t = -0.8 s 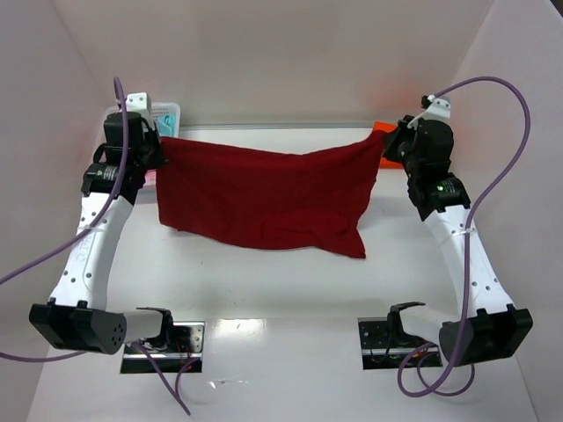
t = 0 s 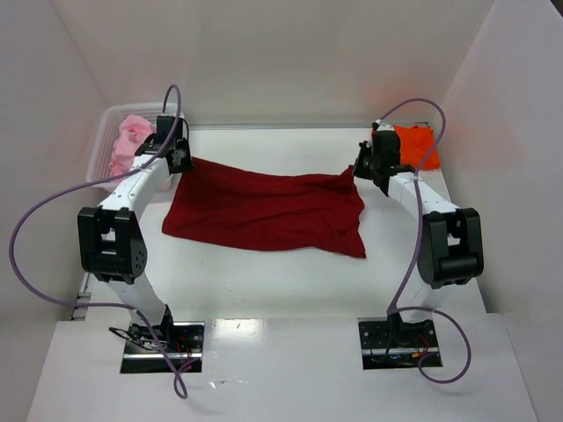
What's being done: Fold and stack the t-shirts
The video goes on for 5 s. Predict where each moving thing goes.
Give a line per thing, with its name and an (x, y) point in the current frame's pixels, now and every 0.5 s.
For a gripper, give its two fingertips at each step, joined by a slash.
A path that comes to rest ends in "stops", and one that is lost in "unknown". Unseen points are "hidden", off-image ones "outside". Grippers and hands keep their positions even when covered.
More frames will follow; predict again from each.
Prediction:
dark red t-shirt: (267, 209) (267, 210) (267, 210) (267, 210) (267, 210) (267, 210) (267, 209) (277, 156) (279, 128) (276, 121) (279, 116)
left gripper: (192, 168)/(189, 165) (195, 167)/(192, 164) (196, 166)/(194, 164) (196, 166)/(194, 164) (196, 166)/(194, 164) (196, 166)/(194, 164) (196, 166)/(194, 164) (179, 133)/(177, 130) (151, 104)/(148, 100) (120, 83)/(117, 78) (119, 89)/(116, 84)
right gripper: (354, 173)/(356, 171) (334, 179)/(339, 179) (337, 179)/(347, 180) (349, 178)/(362, 180) (346, 184)/(359, 188) (347, 183)/(356, 186) (349, 182)/(353, 183) (374, 109)/(377, 106) (406, 70)/(409, 66) (436, 58)/(439, 53) (440, 54)/(443, 49)

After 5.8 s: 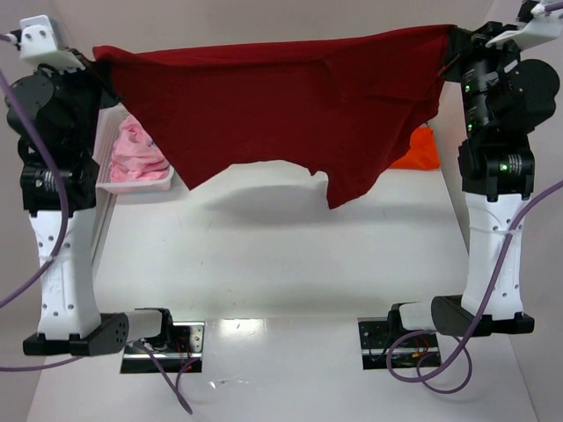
dark red t-shirt: (282, 107) (286, 138) (289, 172) (290, 202) (284, 213) (285, 210) (285, 205) (284, 201) (285, 196) (285, 199) (284, 203)
left gripper: (117, 98)/(114, 92) (103, 114)/(99, 109) (95, 127)/(90, 123) (106, 145)/(101, 141) (155, 165)/(152, 161) (176, 156)/(173, 152) (187, 141)/(184, 138) (192, 134)/(189, 131) (194, 131)/(191, 129) (195, 136)/(193, 133) (197, 139)/(193, 136)
right gripper: (446, 48)/(449, 43) (470, 67)/(474, 62) (489, 93)/(493, 87) (477, 121)/(481, 115) (404, 147)/(407, 142) (384, 153)/(386, 149) (374, 143)/(377, 141) (367, 132)/(370, 129) (364, 129)/(367, 127) (358, 131)/(364, 132) (351, 132)/(363, 135)

